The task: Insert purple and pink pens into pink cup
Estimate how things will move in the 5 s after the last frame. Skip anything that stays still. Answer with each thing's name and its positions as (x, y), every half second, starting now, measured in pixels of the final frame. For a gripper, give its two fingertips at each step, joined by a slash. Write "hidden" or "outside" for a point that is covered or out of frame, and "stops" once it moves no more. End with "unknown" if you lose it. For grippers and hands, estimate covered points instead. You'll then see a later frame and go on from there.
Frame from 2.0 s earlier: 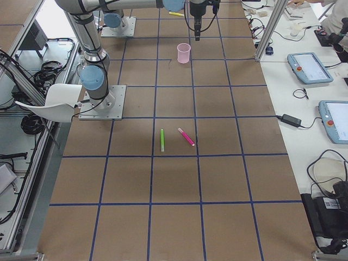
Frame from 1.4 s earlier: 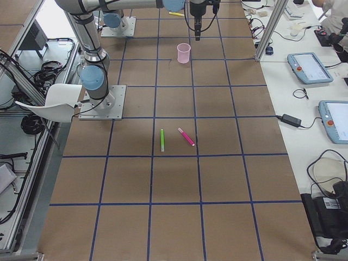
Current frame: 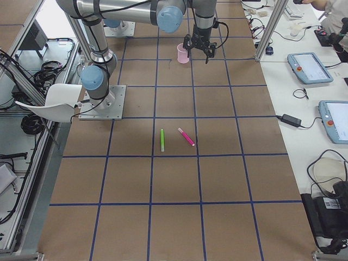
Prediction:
pink pen: (186, 137) (186, 137) (186, 137) (186, 137) hidden (186, 137) (186, 137) (187, 134) (189, 127) (195, 92) (192, 71)
left gripper: (207, 63)/(188, 57) (198, 101)/(178, 96) (191, 125)/(172, 121) (184, 147)/(166, 145) (192, 137)/(176, 145) (191, 136)/(181, 142) (188, 136)/(185, 139) (189, 133)/(186, 135) (191, 127)/(188, 129) (197, 93)/(194, 95) (194, 71)/(191, 72)

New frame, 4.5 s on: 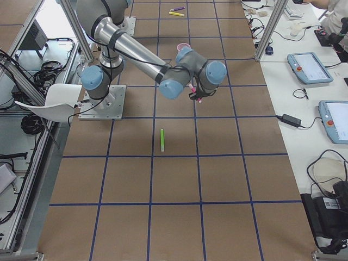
pink pen: (195, 92) (192, 71) (189, 50) (187, 43) (185, 47) (183, 51) stops
left gripper: (197, 93)/(194, 95) (194, 71)/(191, 72) (191, 49)/(188, 49) (190, 40)/(186, 40) (190, 42)/(183, 42) (190, 44)/(180, 44) (201, 40)/(186, 40) (205, 39)/(191, 37) (200, 41)/(191, 36) (195, 41)/(191, 35) (191, 42)/(191, 36)

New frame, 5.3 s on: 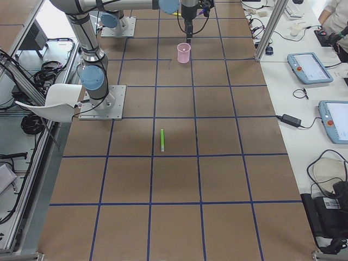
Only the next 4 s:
purple pen: (200, 14) (197, 25) (194, 36) (189, 42) (186, 45) (185, 48) stops
right gripper: (202, 13)/(201, 11) (200, 23)/(199, 21) (198, 32)/(197, 31) (194, 38)/(193, 36) (193, 39)/(191, 36) (194, 36)/(193, 32) (196, 34)/(194, 29) outside outside

